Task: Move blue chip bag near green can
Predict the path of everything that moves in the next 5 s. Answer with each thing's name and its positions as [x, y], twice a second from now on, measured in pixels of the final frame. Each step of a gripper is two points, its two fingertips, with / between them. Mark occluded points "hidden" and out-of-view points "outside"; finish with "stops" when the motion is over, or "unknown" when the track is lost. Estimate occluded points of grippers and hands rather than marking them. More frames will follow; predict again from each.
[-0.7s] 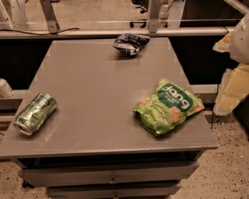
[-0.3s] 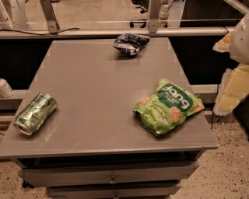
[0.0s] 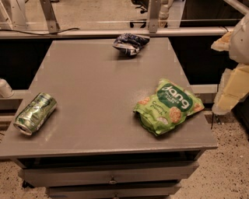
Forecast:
robot gripper: [218, 112]/[212, 47] [193, 97]/[191, 37] [172, 87]/[174, 33] [153, 78]/[158, 32] [135, 69]/[142, 30] [131, 62]/[138, 32] [128, 55]/[133, 34] [126, 49]/[130, 36] [128, 45]/[130, 36] [131, 40]/[131, 35] [129, 44]/[129, 38]

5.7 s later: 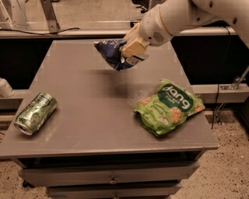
blue chip bag: [120, 54] [108, 64] [96, 74] [85, 81] [81, 86] [80, 89] [79, 91] [77, 96] stops
robot gripper: [123, 54]/[122, 45] [111, 64]/[110, 55] [99, 74]/[97, 64] [88, 81]/[87, 72] [83, 85]/[82, 75] [82, 89]/[81, 79] [80, 92]/[80, 82] [80, 108]/[85, 74] [82, 116]/[89, 65] [93, 111]/[99, 61] [112, 99]/[115, 50]

